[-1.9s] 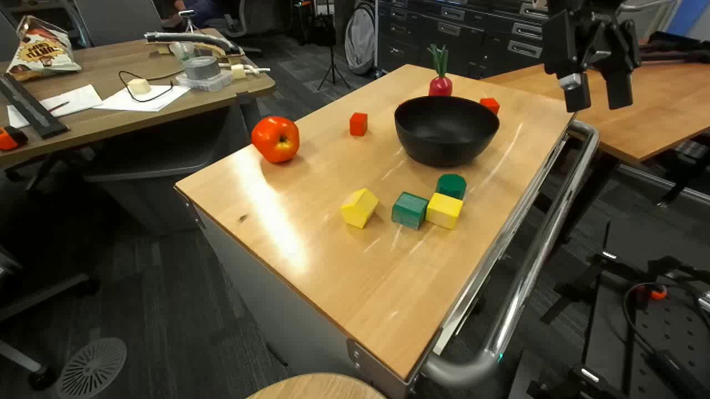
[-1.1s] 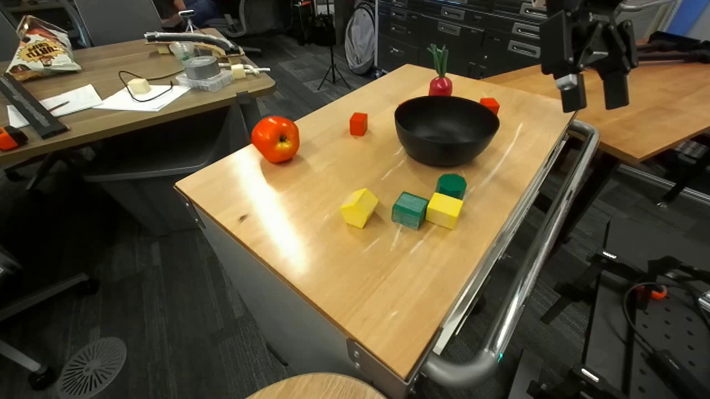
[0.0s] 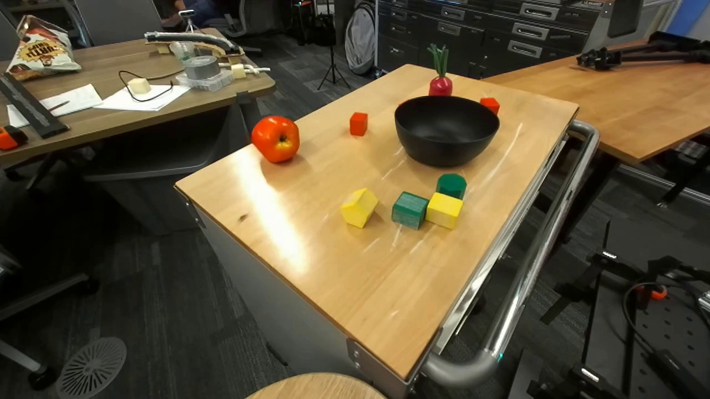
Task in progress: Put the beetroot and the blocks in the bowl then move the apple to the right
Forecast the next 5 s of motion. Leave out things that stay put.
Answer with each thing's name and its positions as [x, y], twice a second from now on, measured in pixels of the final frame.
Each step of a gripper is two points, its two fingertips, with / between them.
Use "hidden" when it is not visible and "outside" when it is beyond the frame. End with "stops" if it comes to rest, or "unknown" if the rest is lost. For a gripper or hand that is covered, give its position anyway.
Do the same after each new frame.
gripper: [618, 37]/[576, 10] [550, 9]/[506, 10] [497, 34]/[457, 48] [497, 28]/[457, 42] [498, 28]/[457, 42] [497, 16]/[462, 34] outside/[476, 3] outside/[455, 9] [462, 30]/[430, 42] [455, 57]/[432, 68] [451, 68]/[446, 71]

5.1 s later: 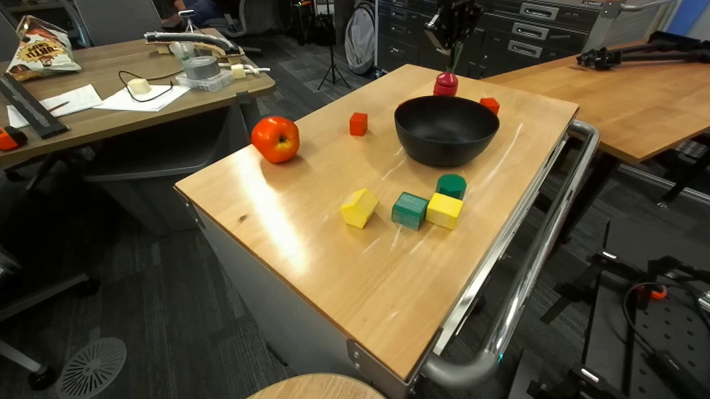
toy beetroot with green stalks: [448, 75] [467, 17] [473, 33] [466, 76] [462, 99] [459, 116] stops
gripper: [451, 65]/[450, 66] outside [482, 7]/[481, 7] [467, 76]/[466, 77] [454, 85]/[443, 91] outside [429, 3]/[400, 13] [378, 72]/[360, 83] [372, 86]/[354, 99] [368, 110]/[354, 130] [364, 112]/[352, 135]

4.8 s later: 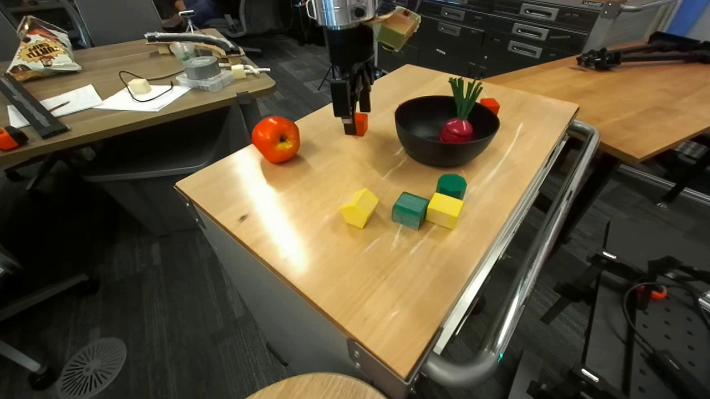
small red block: [358, 124] [358, 124] [359, 125] [397, 101] [434, 76] [438, 110] [429, 139] stops
gripper: [365, 113]/[353, 135] [363, 119]/[354, 136] [364, 125]/[358, 133] [383, 62]/[374, 67] [445, 70]/[433, 74] [448, 117]/[434, 121] [437, 71]/[407, 72] [475, 37]/[438, 36] [467, 71]/[432, 69] [472, 60]/[440, 68] [474, 84]/[444, 93]

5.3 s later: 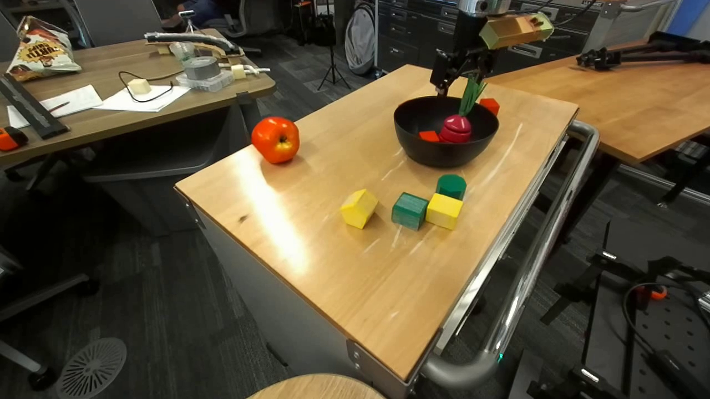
red cube block: [488, 107] [488, 107] [488, 107] [488, 107] [488, 107] [488, 107] [488, 107] [489, 108] [483, 70] [456, 52] [445, 93]
green block: hidden hidden hidden hidden hidden hidden hidden hidden [461, 64] [431, 50] [421, 93]
gripper: [471, 95]/[441, 105] [460, 107]/[438, 115] [455, 109]/[449, 111] [465, 104]/[457, 107] [484, 85]/[457, 93] [498, 102]/[461, 109] [499, 108]/[461, 113] [492, 113]/[464, 116] [486, 81]/[457, 82] [456, 40]/[427, 37] [443, 109]/[416, 110]

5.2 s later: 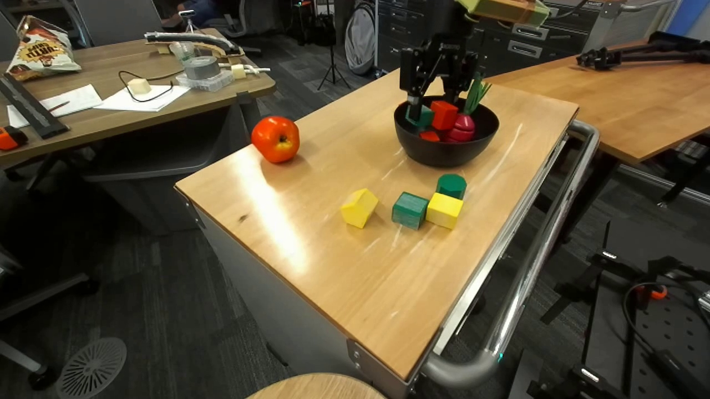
red cube block: [443, 115] [439, 123] [436, 130] [436, 130] [436, 130] [436, 130] hidden hidden [436, 130] stops
green block: [419, 116] [418, 125] [416, 132] [416, 132] [416, 132] [416, 132] hidden hidden [416, 132] [416, 132] hidden
gripper: [443, 119]/[416, 122] [434, 89]/[406, 94] [426, 84]/[412, 84] [428, 78]/[414, 92] [407, 106]/[391, 147] [406, 127]/[390, 169] [395, 163]/[377, 204] [391, 189]/[373, 229] [387, 205]/[377, 227] [380, 205]/[369, 228] [370, 188]/[355, 230]

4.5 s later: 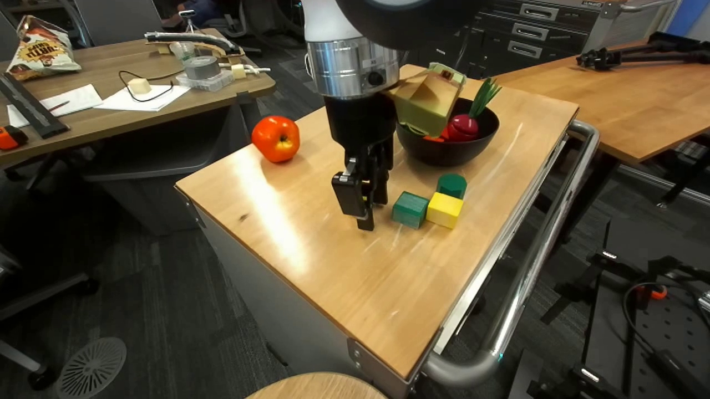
yellow pentagonal block: [356, 198] [356, 198] [356, 198] [357, 198] [354, 151] [402, 57] [447, 64] [456, 104] [454, 125] [453, 140] [453, 140]
gripper: [379, 205]/[368, 228] [369, 187]/[354, 230] [360, 187]/[347, 229] [356, 195]/[348, 219] [351, 170]/[342, 194] [394, 36]/[380, 56] [458, 59]/[442, 76] [450, 114]/[434, 132] [429, 97]/[403, 125] [431, 147]/[421, 184] [445, 185]/[440, 233]

